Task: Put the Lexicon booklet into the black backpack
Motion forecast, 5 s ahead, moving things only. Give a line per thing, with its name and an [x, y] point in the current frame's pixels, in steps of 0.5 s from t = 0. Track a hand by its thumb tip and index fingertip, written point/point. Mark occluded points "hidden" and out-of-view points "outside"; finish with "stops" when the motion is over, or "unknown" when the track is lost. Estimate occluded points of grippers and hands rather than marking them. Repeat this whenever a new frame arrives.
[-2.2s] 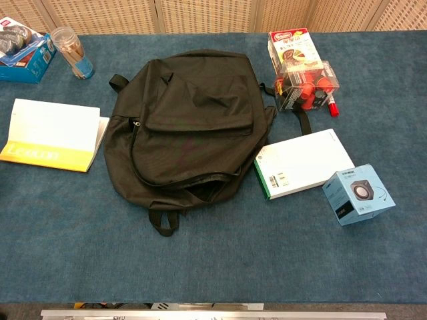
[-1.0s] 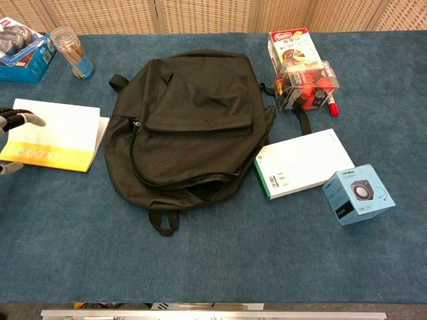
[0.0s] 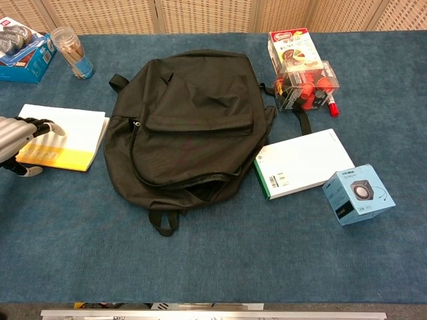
white and yellow Lexicon booklet: [57, 137] [59, 137] [63, 128] [64, 114] [65, 107] [62, 102] [54, 97] [52, 95] [53, 112] [57, 115] [60, 120]
left robot hand: [41, 169]/[64, 134] [48, 167]/[69, 132] [57, 156]/[69, 130] [56, 135]/[61, 119] [53, 123]/[56, 113] [47, 114]/[49, 108] [29, 112]/[31, 106] [13, 112]/[15, 106] [6, 119]/[9, 113] [9, 123]/[12, 118] [13, 125]/[15, 120]
right robot hand: outside outside outside outside outside outside outside [327, 136]/[296, 74] [244, 167]/[209, 115] [212, 180]/[183, 140] [207, 150]/[197, 138]

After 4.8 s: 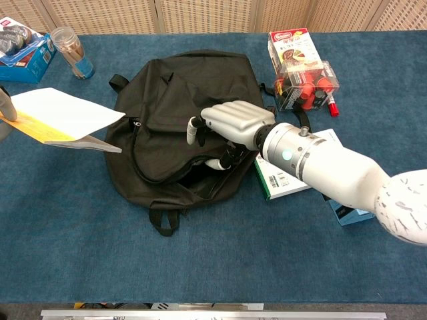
white and yellow Lexicon booklet: [60, 119] [60, 117] [67, 114] [111, 124] [136, 127] [127, 135] [131, 145] [166, 137] [171, 108] [150, 101] [156, 104]
black backpack: [188, 131] [187, 130] [185, 126] [180, 113] [178, 108] [179, 106] [179, 106] [177, 104] [176, 102] [172, 98] [172, 98]
left robot hand: [13, 125]/[14, 120] [9, 121]/[11, 116] [9, 114]/[11, 108] [54, 120]/[57, 115] [88, 131]/[91, 126] [78, 135]/[82, 131] [76, 134]/[80, 130] [114, 122]/[117, 115] [125, 94]/[127, 86] [107, 99]/[110, 92] [118, 110]/[120, 103]
right robot hand: [206, 162]/[190, 143] [204, 120]/[199, 109] [195, 64]/[194, 50] [187, 35]/[187, 18] [184, 23]/[185, 6] [185, 19]/[186, 3] [184, 19]/[185, 3] [178, 15]/[180, 1] [177, 5]/[179, 0] [176, 1]/[179, 0] [174, 0]/[178, 0]

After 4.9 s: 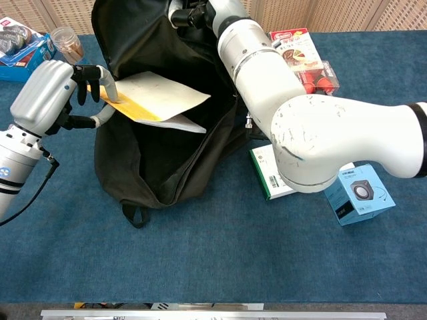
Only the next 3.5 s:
white and yellow Lexicon booklet: [152, 101] [172, 113] [175, 109] [171, 122] [171, 126] stops
black backpack: [172, 98] [173, 99] [173, 99] [175, 99] [176, 105] [181, 126] [184, 129] [184, 129]
left robot hand: [113, 107]/[114, 101] [139, 119]/[141, 113] [143, 119]/[146, 112] [136, 132]/[143, 74] [99, 132]/[98, 57] [34, 127]/[19, 45] outside outside
right robot hand: [175, 0]/[179, 0] [170, 2]/[174, 0] [169, 4]/[172, 0] [171, 3]/[175, 0] [176, 16]/[178, 4] [161, 78]/[154, 68] [191, 100]/[178, 16] [308, 63]/[301, 12]

